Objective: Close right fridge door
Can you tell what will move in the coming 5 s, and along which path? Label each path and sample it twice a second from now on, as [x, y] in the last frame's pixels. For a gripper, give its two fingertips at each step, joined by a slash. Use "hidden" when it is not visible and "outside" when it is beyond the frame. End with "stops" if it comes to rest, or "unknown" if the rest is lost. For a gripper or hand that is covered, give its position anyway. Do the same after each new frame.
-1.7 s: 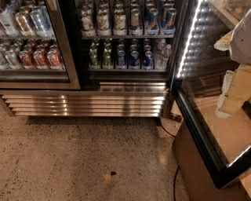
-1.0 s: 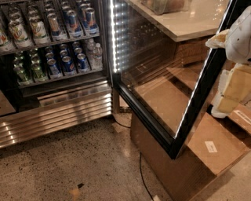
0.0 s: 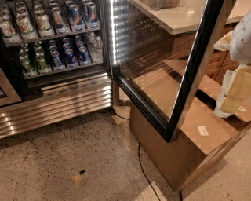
steel-framed glass fridge door: [169, 59] [169, 59] [169, 59] [169, 59] [162, 60] [132, 60] [122, 64] [134, 68] stops
gripper: [214, 46]/[216, 114] [210, 61]/[211, 102] [208, 76]/[208, 87] [209, 79]/[209, 84] [209, 80]/[209, 83] [208, 80]/[209, 83] [208, 80]/[209, 84] [208, 81]/[209, 85] [207, 81]/[208, 85] [198, 96]/[199, 100] [195, 101]/[196, 104]

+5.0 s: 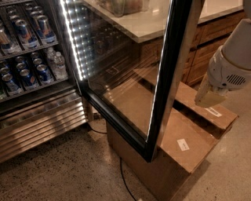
steel-framed glass fridge door: [134, 68] [134, 68] [134, 68] [134, 68] [134, 68] [134, 68] [143, 68] [155, 71] [167, 72] [183, 69] [195, 69]
gripper: [195, 101]/[196, 104] [195, 102]/[196, 105] [196, 102]/[197, 105] [200, 101]/[201, 104] [204, 99]/[205, 103] [203, 96]/[204, 100] [199, 86]/[201, 90] [197, 77]/[199, 80] [198, 77]/[200, 80] stops

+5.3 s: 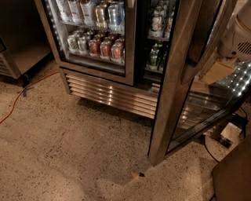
steel-framed glass fridge door: [200, 71] [198, 74] [196, 76] [195, 78] [195, 79] [197, 81] [201, 84] [200, 84] [199, 82] [198, 79] [198, 77]

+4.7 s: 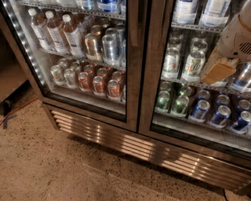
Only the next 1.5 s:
steel-framed glass fridge door: [198, 79] [198, 76] [197, 74] [197, 73]

